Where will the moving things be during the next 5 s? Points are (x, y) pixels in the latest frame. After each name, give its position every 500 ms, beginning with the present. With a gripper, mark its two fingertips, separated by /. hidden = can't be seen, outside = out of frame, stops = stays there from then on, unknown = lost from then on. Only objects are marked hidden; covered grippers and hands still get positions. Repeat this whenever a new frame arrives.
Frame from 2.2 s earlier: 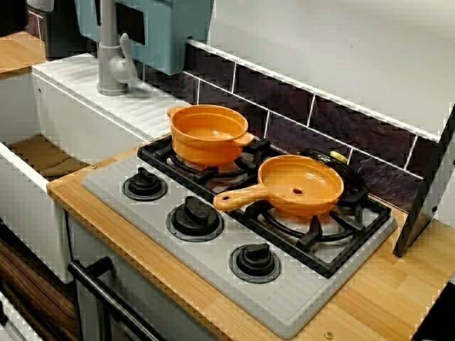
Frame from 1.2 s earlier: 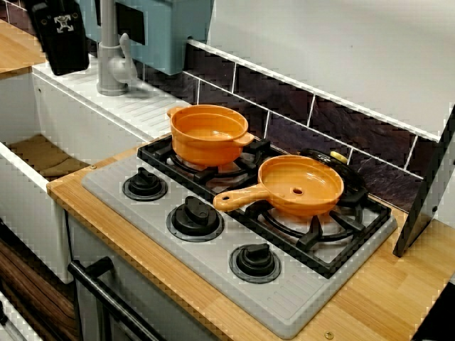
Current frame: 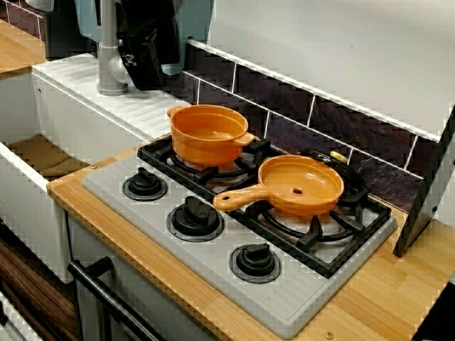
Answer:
orange two-handled pot: (210, 135) (210, 135) (210, 135) (210, 135) (210, 134) (210, 133) (210, 133) (191, 126) (179, 113) (162, 103) (144, 92)
black robot gripper: (151, 88)/(169, 63) (162, 110)/(180, 83) (172, 126)/(190, 98) (179, 132)/(197, 104) (181, 138)/(198, 110) (182, 144)/(198, 117) (179, 149)/(193, 127) (177, 146)/(183, 135) (168, 131)/(173, 123) (150, 117)/(154, 109) (131, 102)/(136, 96)

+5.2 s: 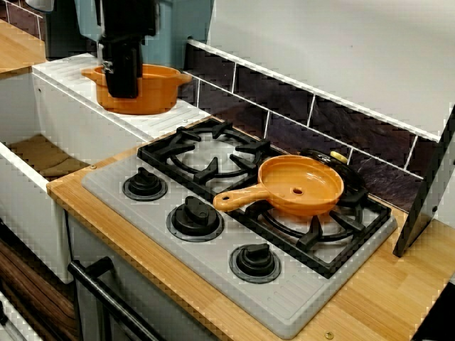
orange two-handled pot: (137, 88) (127, 80) (124, 72) (125, 71) (134, 71) (145, 72) (166, 73) (184, 81) (197, 93) (204, 101) (205, 108)
black robot gripper: (124, 97)/(129, 90) (110, 78)/(117, 74) (107, 65)/(114, 63) (109, 60)/(116, 59) (122, 68)/(129, 65) (137, 76)/(143, 71) (161, 90)/(166, 82) (180, 98)/(184, 89) (196, 110)/(199, 101) (204, 118)/(207, 109) (205, 124)/(208, 115)

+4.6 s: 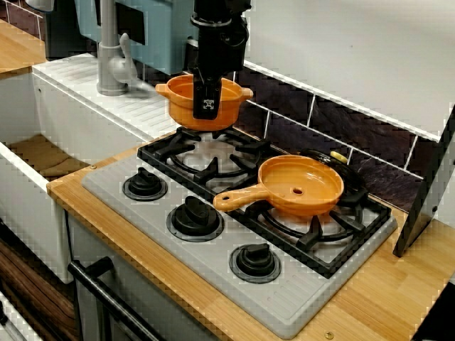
orange two-handled pot: (205, 102) (205, 109) (204, 124) (202, 133) stops
black robot gripper: (205, 119)/(208, 109) (205, 126)/(208, 117) (203, 138)/(207, 124) (195, 139)/(202, 115) (195, 141)/(199, 112) (215, 161)/(205, 128) (235, 180)/(211, 145) (236, 193)/(215, 159) (233, 198)/(213, 163) stops

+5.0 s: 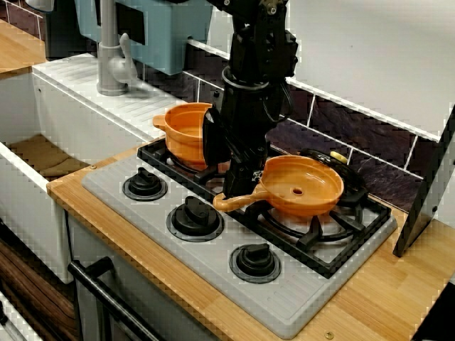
black robot gripper: (236, 197)/(215, 163) (236, 197)/(215, 163) (236, 197)/(215, 163) (240, 202)/(219, 168) (255, 215)/(232, 180) (261, 215)/(237, 182) (267, 216)/(241, 184) (269, 216)/(243, 186) (268, 215)/(241, 186) (265, 215)/(240, 188) (257, 212)/(245, 198)

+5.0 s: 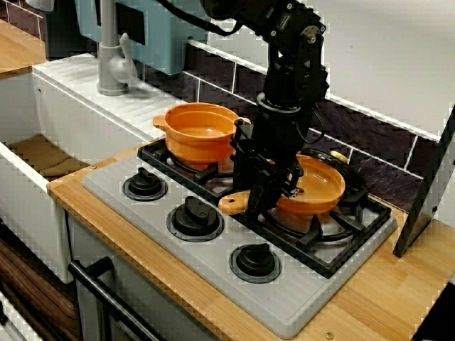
orange frying pan: (294, 186) (290, 184) (279, 183) (272, 181) (269, 182) (268, 178) (268, 174) (269, 168) (271, 164) (275, 171) (283, 179)
black robot gripper: (257, 212)/(245, 198) (254, 210)/(242, 196) (239, 204)/(227, 191) (230, 199)/(219, 186) (224, 195)/(215, 183) (221, 189)/(213, 178) (220, 184)/(212, 173) (219, 177)/(212, 168) (222, 173)/(214, 164) (228, 181)/(219, 170) (237, 192)/(228, 179)

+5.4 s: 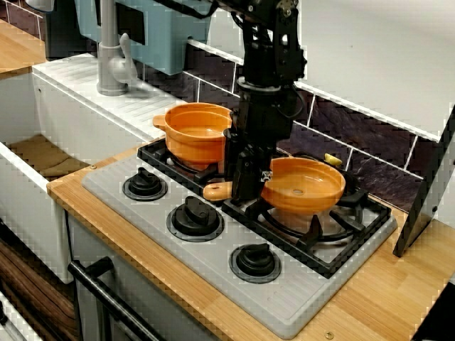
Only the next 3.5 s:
black robot gripper: (244, 200)/(235, 187) (250, 204)/(238, 186) (253, 207)/(238, 183) (245, 206)/(229, 179) (229, 191)/(213, 165) (213, 174)/(197, 148) (211, 158)/(192, 131) (217, 155)/(202, 126)

